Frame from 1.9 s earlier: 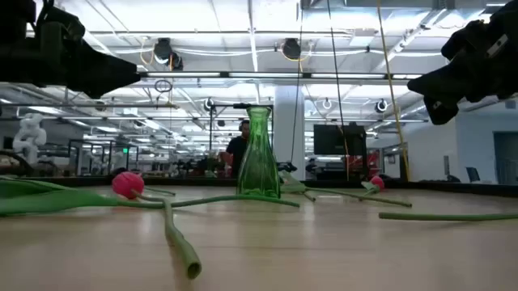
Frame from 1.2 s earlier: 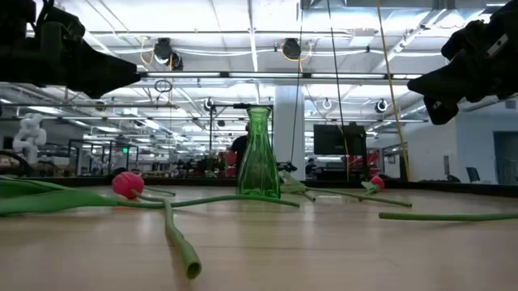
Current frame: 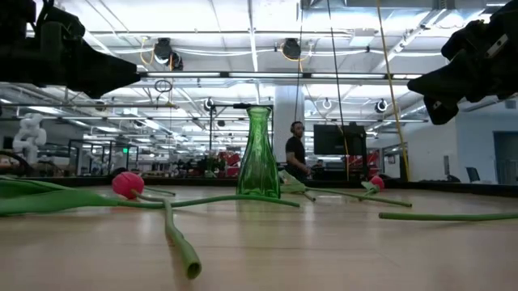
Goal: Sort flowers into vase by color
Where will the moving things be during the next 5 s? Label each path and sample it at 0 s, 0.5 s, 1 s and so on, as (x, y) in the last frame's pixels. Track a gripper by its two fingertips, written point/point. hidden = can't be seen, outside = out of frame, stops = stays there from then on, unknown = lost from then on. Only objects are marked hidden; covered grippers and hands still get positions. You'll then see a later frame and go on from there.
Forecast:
yellow tulip: (139, 188) (139, 188) (139, 188) (139, 188) (139, 188) (139, 188) (140, 188) (145, 185) (155, 167) (164, 148) (187, 61)
robot's left gripper: (139, 77)/(135, 69) (139, 77)/(135, 69) (139, 67)/(133, 56) (137, 56)/(134, 32) (144, 94)/(155, 78) (148, 136)/(168, 126) (128, 171)/(151, 164) (126, 193)/(150, 187) (130, 192)/(138, 191) (165, 160)/(166, 159) (199, 54)/(200, 53)

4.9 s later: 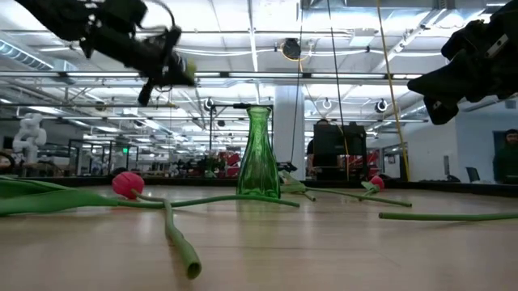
yellow tulip: (183, 74) (204, 12) (208, 2) (208, 2) (219, 3) (236, 8) (246, 33) (256, 60) (257, 69) (258, 85) (256, 89)
robot's left gripper: (196, 76)/(196, 75) (203, 3)/(203, 1) outside outside outside outside (247, 17)/(246, 16) (258, 47)/(257, 45) (259, 54)/(259, 49) (258, 61)/(257, 43) (224, 65)/(220, 50)

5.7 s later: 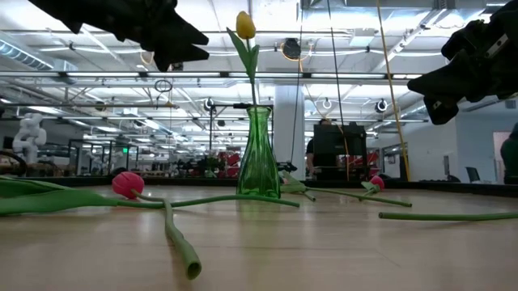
pink tulip: (372, 188) (372, 188) (372, 188) (372, 188) (372, 188) (370, 186) (367, 156) (373, 69) hidden hidden hidden
robot's left gripper: (207, 55)/(206, 41) (206, 64)/(206, 49) (195, 82)/(194, 70) (166, 63)/(162, 48) (164, 58)/(159, 42) (164, 58)/(159, 42) (164, 57)/(159, 41) (166, 30)/(158, 11) (179, 15)/outside outside outside
robot's right gripper: (408, 86)/(408, 87) (405, 82)/(405, 83) (376, 64)/(376, 64) (383, 131)/(383, 131) (366, 176)/(379, 177) (371, 202)/(383, 202) (359, 163)/(359, 163) (365, 39)/(365, 39) outside outside outside

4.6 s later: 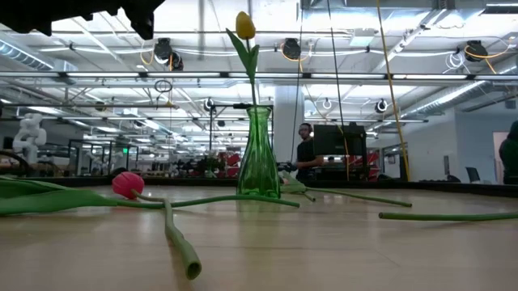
pink tulip: hidden (153, 3) (155, 3) (148, 3) (129, 2) (96, 0) hidden hidden hidden hidden hidden

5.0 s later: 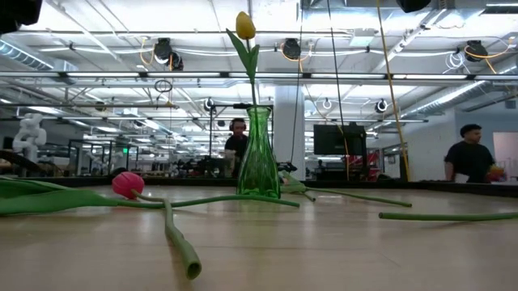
robot's left gripper: outside outside outside outside outside outside (81, 73)/(62, 54) (133, 55)/(131, 37) (155, 67)/(158, 52) stops
robot's right gripper: outside outside outside outside outside (310, 9)/(316, 24) (305, 100)/(312, 106) (320, 129)/(328, 133) (321, 161)/(329, 164) (319, 168)/(326, 171) (316, 191)/(322, 193)

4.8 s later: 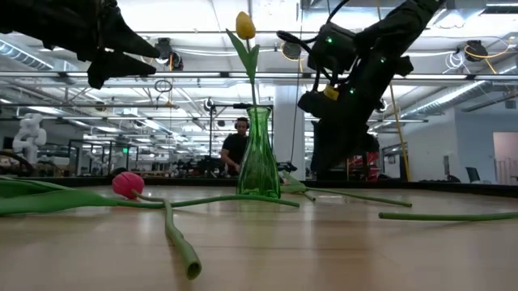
dark tulip with long green stem: (333, 192) (333, 192) (351, 130) hidden hidden hidden hidden hidden hidden hidden hidden
robot's left gripper: (156, 69)/(159, 54) (156, 69)/(159, 54) (157, 65)/(160, 49) (158, 60)/(158, 42) (158, 57)/(156, 41) (159, 56)/(156, 43) (159, 56)/(156, 43) (159, 57)/(156, 44) (158, 55)/(154, 41) (158, 55)/(154, 41) (157, 53)/(151, 37)
robot's right gripper: (311, 172)/(318, 175) (326, 212)/(329, 211) (348, 124)/(348, 124) outside outside outside outside outside outside outside outside

